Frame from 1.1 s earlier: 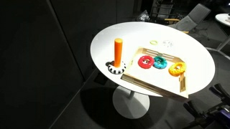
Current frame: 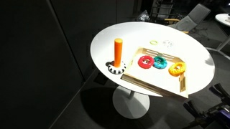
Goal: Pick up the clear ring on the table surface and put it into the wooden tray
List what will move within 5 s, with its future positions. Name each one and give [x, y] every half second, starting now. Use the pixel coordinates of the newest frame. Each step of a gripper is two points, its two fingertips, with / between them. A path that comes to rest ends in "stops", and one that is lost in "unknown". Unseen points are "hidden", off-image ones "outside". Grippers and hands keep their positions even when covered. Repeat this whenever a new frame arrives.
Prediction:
gripper: outside outside [226, 2]/[217, 5] [206, 12]/[198, 15] [192, 22]/[184, 24] [184, 31]/[177, 34] [181, 36]/[174, 40] [181, 36]/[174, 40] [179, 37]/[172, 41] [177, 39]/[170, 43] [174, 40]/[168, 44]

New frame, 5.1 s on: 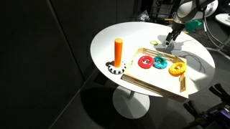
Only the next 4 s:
clear plastic ring: [168, 44] [168, 44] [167, 44] [166, 41] [164, 39] [163, 37] [162, 37] [165, 51] [162, 77]
gripper: [173, 40]/[167, 44] [172, 40]/[165, 45] [170, 42]/[164, 46] [169, 38]/[163, 42] [164, 30]/[158, 33] [160, 30]/[156, 33] [162, 37]/[161, 39] [165, 47]/[166, 51] [169, 48]/[170, 52]

